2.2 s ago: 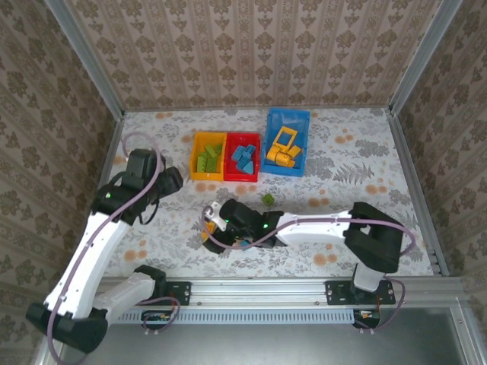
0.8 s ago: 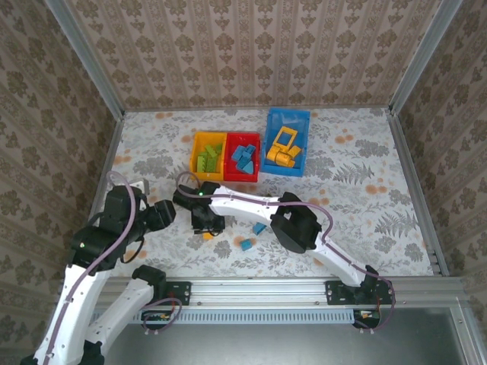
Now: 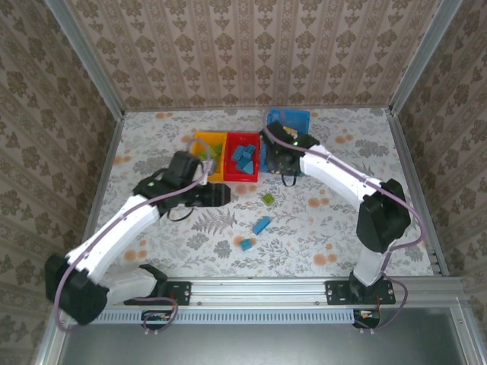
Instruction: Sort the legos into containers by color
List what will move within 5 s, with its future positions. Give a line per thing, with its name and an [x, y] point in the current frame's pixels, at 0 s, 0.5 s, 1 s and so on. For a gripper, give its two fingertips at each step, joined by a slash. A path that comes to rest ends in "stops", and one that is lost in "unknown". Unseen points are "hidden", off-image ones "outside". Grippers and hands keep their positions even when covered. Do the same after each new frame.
robot's left gripper: [214, 197]/[229, 196] [255, 172]/[270, 174] [260, 178]/[276, 180] [260, 190]/[277, 197] [265, 196]/[276, 202] [258, 191]/[265, 194] [206, 155]/[214, 154] [207, 163]/[217, 161] [201, 162]/[213, 159] [215, 194]/[229, 197] [208, 200]/[222, 206]
robot's right gripper: [274, 166]/[283, 168] [287, 142]/[295, 143] [282, 140]/[297, 141] [297, 144]/[316, 148] [302, 179]/[318, 185] [290, 183]/[305, 185] [240, 211]/[254, 200] [237, 209]/[250, 198] [249, 214]/[264, 204] [254, 219]/[274, 218] [255, 223]/[269, 230]

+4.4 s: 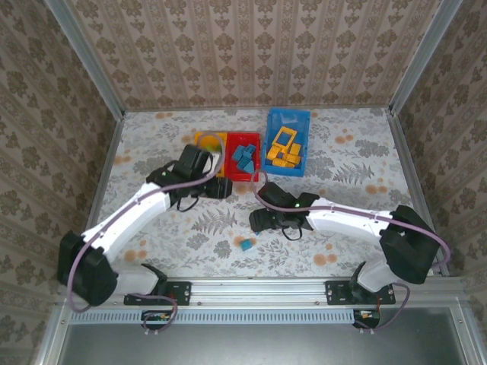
long blue lego brick: [261, 224] [261, 224] [261, 223] hidden hidden hidden [234, 165] [234, 165] [234, 165] hidden [234, 165]
robot's left gripper: [214, 186]/[228, 187] [209, 199]/[223, 204] [209, 203]/[222, 209] [214, 189]/[228, 193] [218, 192]/[232, 196] [230, 220]/[244, 232] [237, 241]/[248, 256] [240, 239]/[248, 249] [242, 238]/[246, 244] [236, 176]/[243, 179] [240, 158]/[246, 160]
robot's right gripper: [255, 222]/[275, 218] [256, 223]/[272, 229] [260, 220]/[263, 222] [238, 165]/[242, 166] [231, 160]/[242, 162] [244, 164]/[258, 165] [274, 212]/[290, 211] [276, 216]/[292, 216] [279, 217]/[293, 217] [272, 195]/[285, 193] [262, 167]/[278, 164]

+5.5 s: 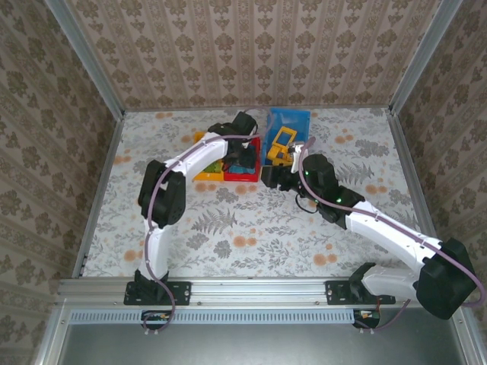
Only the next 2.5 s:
robot's left gripper: [234, 161]/[249, 164] [190, 149]/[217, 144] [136, 189]/[165, 184] [140, 182]/[166, 178] [143, 178]/[169, 176] [143, 177]/[169, 174]
robot's right gripper: [263, 168]/[280, 166] [291, 163]/[319, 165] [340, 180]/[368, 187] [332, 168]/[359, 171] stops

